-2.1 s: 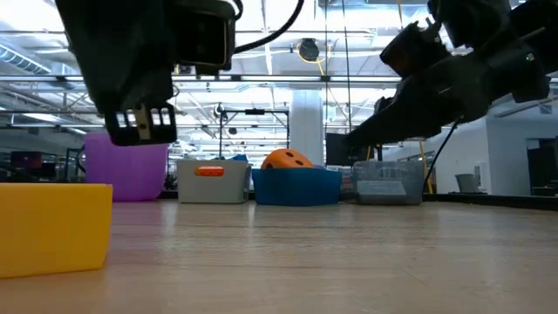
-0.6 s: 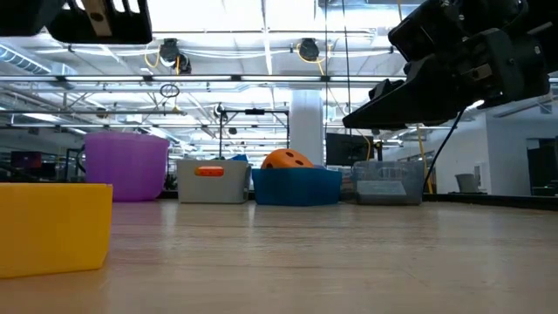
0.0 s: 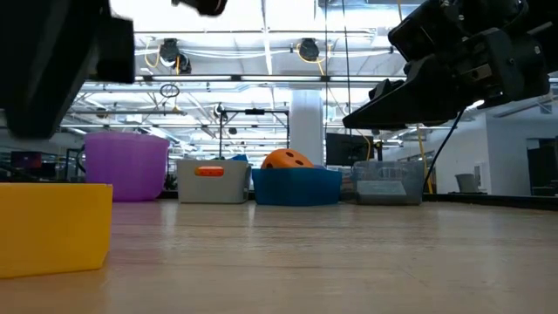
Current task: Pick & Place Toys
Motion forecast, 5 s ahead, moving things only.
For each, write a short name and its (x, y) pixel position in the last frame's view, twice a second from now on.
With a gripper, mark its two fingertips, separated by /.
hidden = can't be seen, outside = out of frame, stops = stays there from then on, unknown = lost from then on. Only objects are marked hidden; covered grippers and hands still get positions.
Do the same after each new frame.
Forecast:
yellow toy block: (42, 229) (48, 227) (28, 227) (21, 225) (28, 222) (28, 221) (29, 221) (30, 218) (75, 180) (182, 111) (216, 107)
robot's left gripper: (48, 143)/(27, 119) (46, 195)/outside outside (19, 193)/outside (77, 198)/(30, 184) (82, 197)/(35, 190) (58, 226)/outside (50, 231)/(8, 242) (63, 198)/(39, 199) (188, 113)/(184, 116) (220, 104)/(225, 105)

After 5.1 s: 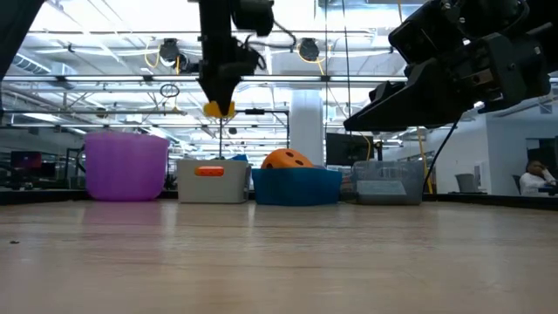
yellow toy block: (220, 110) (214, 135) (208, 150) (207, 157) (206, 161) stops
robot's left gripper: (218, 111)/(224, 113) (211, 135)/(219, 138) (207, 151)/(217, 153) (203, 156)/(219, 158) (204, 132)/(221, 133) (208, 58)/(222, 50) (191, 43)/(195, 25) (173, 34)/(166, 19) (155, 31)/(151, 26) (143, 34)/(143, 34) (140, 47)/(140, 47)
robot's right gripper: (356, 123)/(344, 127) (358, 128)/(346, 132) (358, 128)/(346, 132) (358, 128)/(346, 131) (359, 130)/(347, 133) (359, 131)/(347, 134) (358, 127)/(346, 131) (350, 101)/(339, 107) (407, 45)/(396, 56) (440, 54)/(426, 64) (448, 69)/(433, 76)

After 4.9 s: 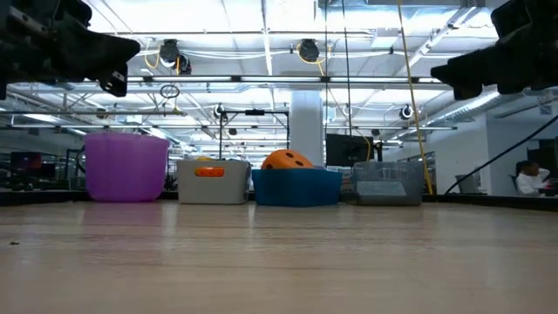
robot's left gripper: (139, 44)/(138, 43) (142, 51)/(142, 50) (130, 54)/(130, 54) (130, 63)/(128, 62) (133, 66)/(130, 63) stops
robot's right gripper: (446, 63)/(432, 71) (455, 84)/(440, 90) (462, 70)/(446, 76) (460, 71)/(450, 75) (453, 70)/(450, 72) (453, 66)/(449, 69) stops

